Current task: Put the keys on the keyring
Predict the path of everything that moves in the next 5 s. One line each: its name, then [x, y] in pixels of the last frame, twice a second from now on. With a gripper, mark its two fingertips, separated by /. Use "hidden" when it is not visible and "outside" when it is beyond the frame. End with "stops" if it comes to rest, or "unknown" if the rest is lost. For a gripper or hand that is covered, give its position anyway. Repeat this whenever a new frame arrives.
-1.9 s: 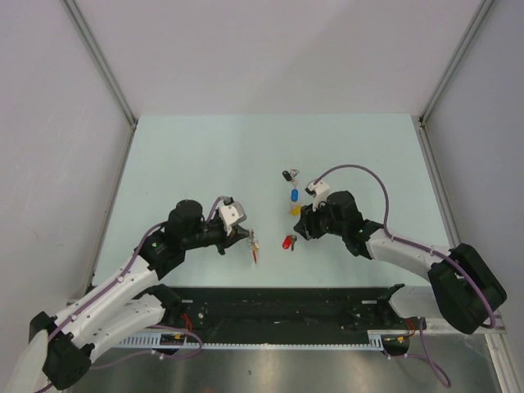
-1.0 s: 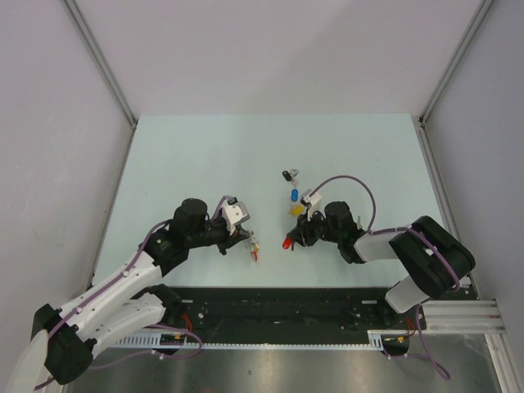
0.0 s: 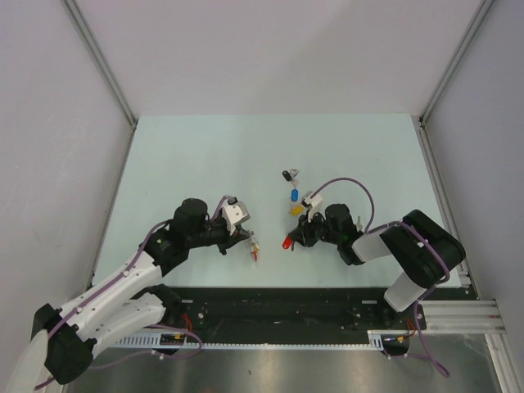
keyring with keys and red tag: [254, 246] [254, 246] [257, 246] [262, 249] [263, 254] stops
key with red tag: [289, 242] [290, 244] [284, 239] [278, 241] [275, 245] [273, 249] stops
robot's left gripper: [249, 235]/[249, 235] [250, 235]/[250, 235] [253, 233]/[253, 233] [261, 236]/[261, 236] [262, 245]/[262, 245] stops
robot's right gripper: [289, 233]/[291, 231] [289, 234]/[289, 234] [283, 229]/[283, 229] [278, 232]/[278, 232] [275, 238]/[275, 238] [272, 244]/[272, 244] stops

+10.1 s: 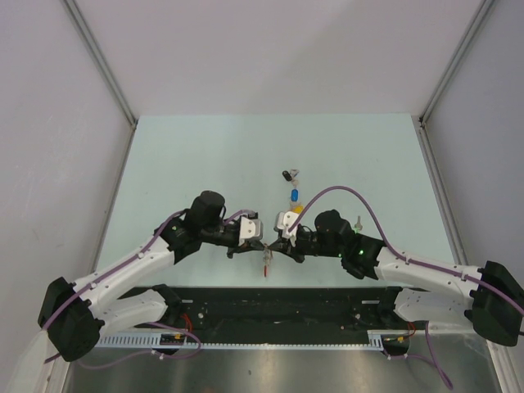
robot's right gripper: [269, 247]/[269, 247] [269, 247]/[269, 247] [266, 247]/[269, 237] [276, 249]/[279, 240] [275, 246]/[276, 243] [275, 245]/[275, 245] stops

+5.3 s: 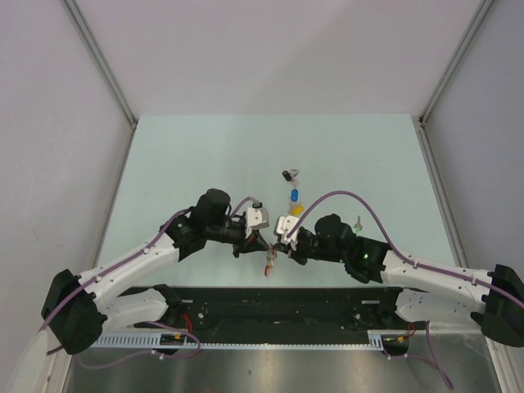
keyring with keys and red tag: [270, 260] [269, 260] [268, 260] [266, 259] [266, 258] [268, 258] [266, 260] [261, 263] stops
robot's left gripper: [268, 248]/[268, 248] [267, 246]/[267, 246] [267, 248]/[267, 248] [266, 248]/[266, 248] [263, 244]/[263, 244] [266, 243]/[266, 243] [261, 234]/[264, 240] [256, 223]/[263, 239] [263, 242]/[263, 256] [266, 253]/[266, 255] [263, 249]/[263, 249]

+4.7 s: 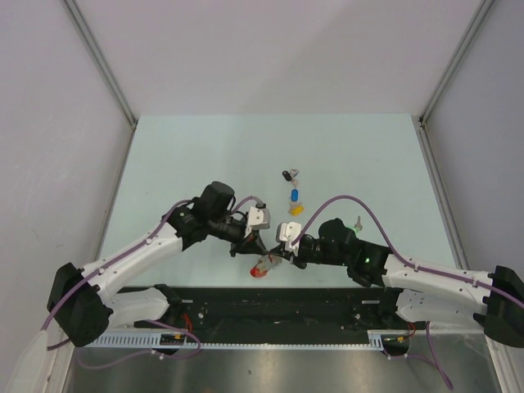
keyring with keys and red tag: [262, 266] [258, 262] [262, 260] [261, 258] [260, 255] [260, 255] [262, 255] [262, 262] [263, 263] [264, 262] [263, 258]
key with red tag: [273, 260] [266, 255] [265, 255] [264, 252] [264, 248] [265, 246] [266, 246] [265, 254] stops
robot's left gripper: [266, 253]/[266, 253] [261, 247]/[261, 247] [261, 243]/[261, 243] [261, 239]/[261, 239] [261, 235]/[261, 235] [261, 235]/[261, 235] [263, 237]/[263, 237] [265, 245]/[265, 245] [266, 247]/[266, 247] [266, 244]/[266, 244] [269, 236]/[269, 236]
robot's right gripper: [270, 252]/[270, 252] [267, 249]/[267, 249] [266, 248]/[266, 248] [263, 246]/[263, 246] [264, 242]/[264, 240] [264, 247]/[267, 237] [269, 247]/[272, 235] [268, 250]/[270, 242] [268, 252]/[268, 247] [267, 250]/[267, 250] [266, 244]/[266, 244]

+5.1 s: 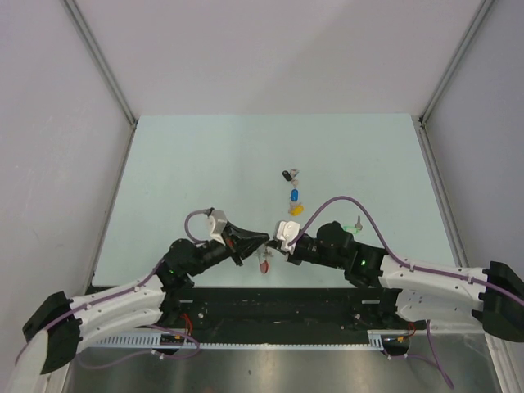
robot's left gripper: [268, 235]/[268, 235] [257, 215]/[266, 228] [264, 226]/[269, 241] [268, 234]/[272, 246] [270, 239]/[271, 243] [269, 242]/[269, 242] [272, 238]/[272, 238] [275, 231]/[275, 231] [264, 214]/[274, 229] [266, 226]/[272, 243] [265, 230]/[268, 246]

